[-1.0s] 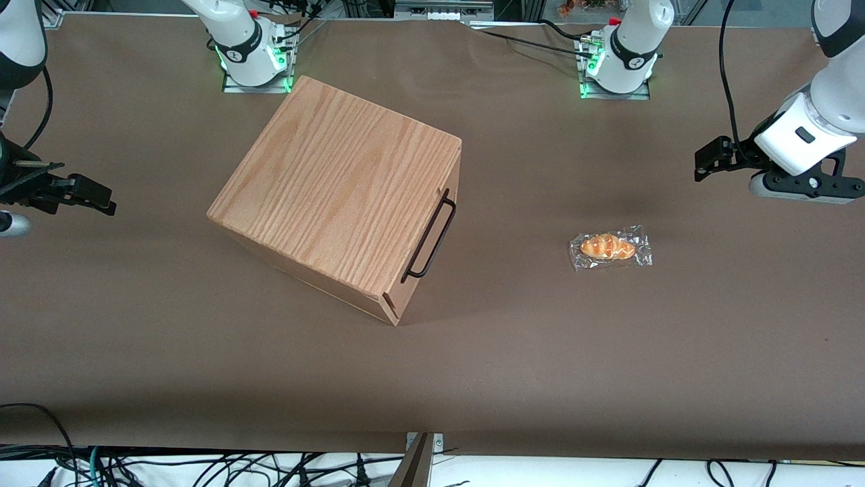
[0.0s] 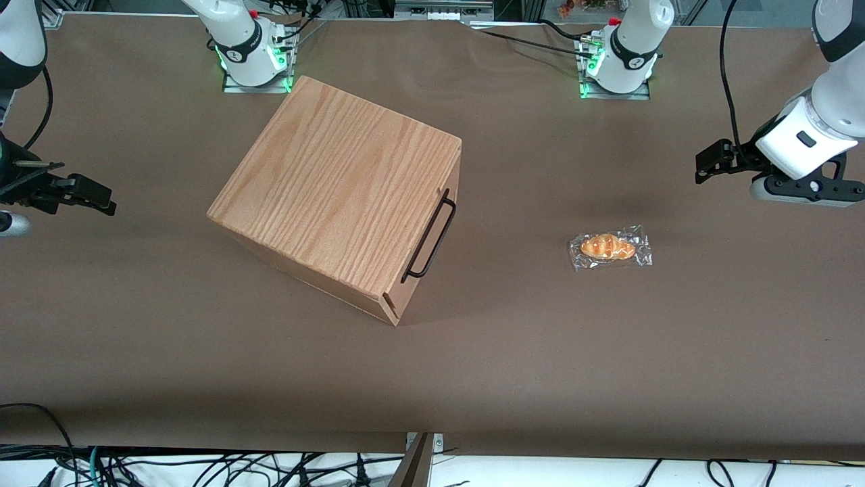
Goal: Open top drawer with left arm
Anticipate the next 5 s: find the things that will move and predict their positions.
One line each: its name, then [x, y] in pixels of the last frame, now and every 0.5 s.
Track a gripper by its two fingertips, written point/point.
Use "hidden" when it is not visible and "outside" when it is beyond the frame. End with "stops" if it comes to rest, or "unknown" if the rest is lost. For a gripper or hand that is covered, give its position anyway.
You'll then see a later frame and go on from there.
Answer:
wooden top drawer with black handle: [370, 208] [370, 208] [370, 208] [370, 208] [370, 208] [370, 208] [370, 208] [370, 208] [371, 209] [397, 220] [422, 231]
gripper: [698, 179]/[751, 183] [698, 178]/[751, 183] [698, 174]/[750, 179] [671, 157]/[721, 165] [585, 154]/[630, 173] [506, 201]/[547, 223] [445, 217]/[484, 238] [435, 226]/[473, 247] [433, 234]/[471, 255] [441, 241]/[479, 262] [476, 258]/[514, 278]

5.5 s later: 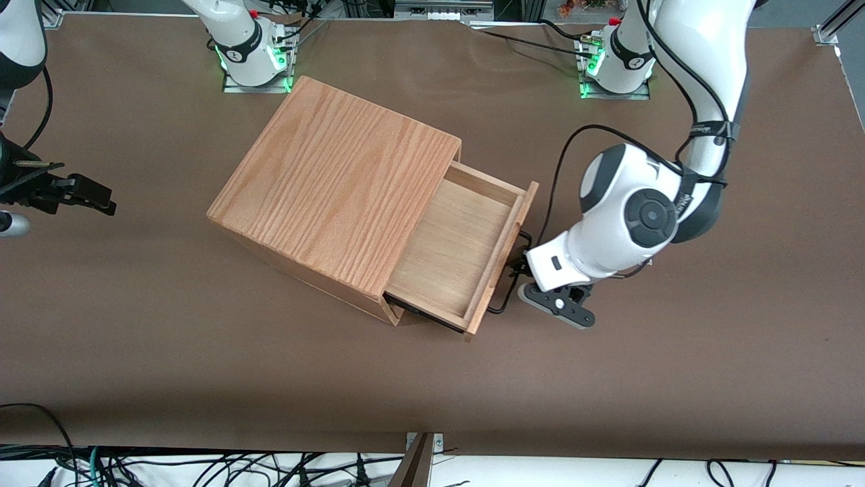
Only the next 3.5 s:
wooden top drawer with black handle: [447, 242] [463, 249] stops
gripper: [513, 274]/[552, 293] [532, 281]/[572, 301] [525, 278]/[562, 295] [546, 265]/[585, 284] [628, 231]/[677, 249] [681, 195]/[735, 210] [698, 180]/[750, 186] [692, 176]/[743, 181]

